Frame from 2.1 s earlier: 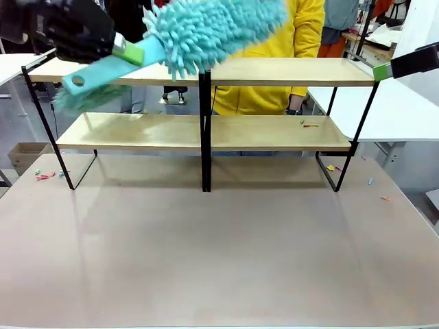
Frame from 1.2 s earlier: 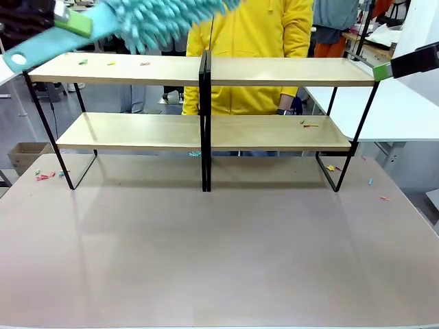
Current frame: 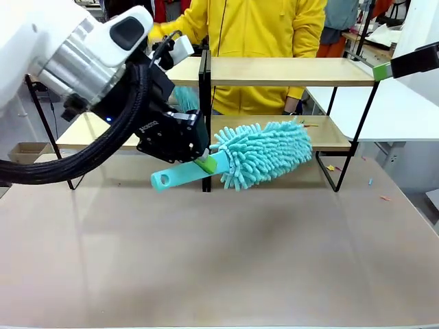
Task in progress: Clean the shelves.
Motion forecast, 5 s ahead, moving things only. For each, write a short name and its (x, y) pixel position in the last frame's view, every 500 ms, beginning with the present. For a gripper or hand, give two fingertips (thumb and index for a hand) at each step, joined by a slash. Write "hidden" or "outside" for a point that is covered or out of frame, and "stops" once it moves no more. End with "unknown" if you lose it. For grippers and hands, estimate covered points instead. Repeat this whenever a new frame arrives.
turquoise microfiber duster with handle: (239, 158) (266, 138) (272, 126) (283, 127) (294, 132) (319, 127) (326, 126) (334, 125) (328, 123) (272, 117) (216, 112)
second turquoise fluffy duster: (185, 96) (180, 14) hidden (106, 58) (74, 49) hidden hidden hidden hidden hidden hidden
light green paper scrap: hidden hidden hidden (83, 62) (53, 65) (40, 190) stops
green paper scrap: (302, 122) (302, 122) (302, 122) hidden hidden hidden hidden hidden (314, 163) stops
red paper scrap: (311, 126) (311, 126) (311, 126) (311, 126) hidden hidden hidden hidden (327, 165) stops
human hand on the right: (283, 127)/(285, 136) (294, 126)/(296, 135) (292, 127)/(295, 136) outside outside outside outside outside outside outside outside
robot's left gripper: (212, 169)/(207, 169) (254, 153)/(249, 154) (267, 141)/(262, 142) (285, 145)/(279, 145) (298, 154)/(293, 155) (328, 145)/(322, 145) (340, 149)/(335, 150) (354, 144)/(349, 145) (347, 142)/(342, 143) (334, 138)/(328, 139) (282, 156)/(276, 155)

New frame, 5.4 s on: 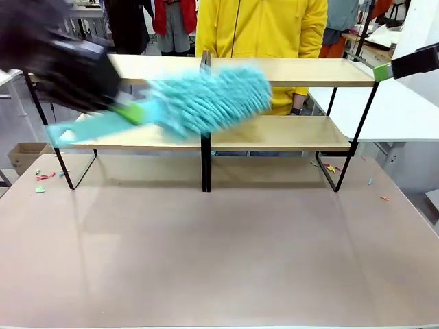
turquoise microfiber duster with handle: (171, 108) (49, 25) hidden hidden hidden hidden (87, 219) (108, 193) (115, 224) stops
second turquoise fluffy duster: (215, 150) (215, 150) (215, 150) (215, 150) (215, 150) (215, 150) (215, 150) (215, 150) (215, 150) (215, 150) (204, 151)
human hand on the right: (288, 125)/(291, 134) (296, 127)/(299, 136) stops
robot's left gripper: (147, 122)/(142, 123) outside outside outside outside outside (6, 207)/(7, 211) (47, 187)/(48, 198) (25, 145)/(22, 160) (7, 85)/(27, 122) outside/(18, 118)
robot's right gripper: (413, 66)/(377, 75) (413, 66)/(377, 75) (413, 66)/(377, 75) (413, 66)/(377, 75) (413, 66)/(377, 75) (354, 131)/(339, 117) (345, 193)/(337, 167) (343, 175)/(333, 151) (346, 177)/(336, 153) (350, 145)/(348, 113) (346, 154)/(341, 124)

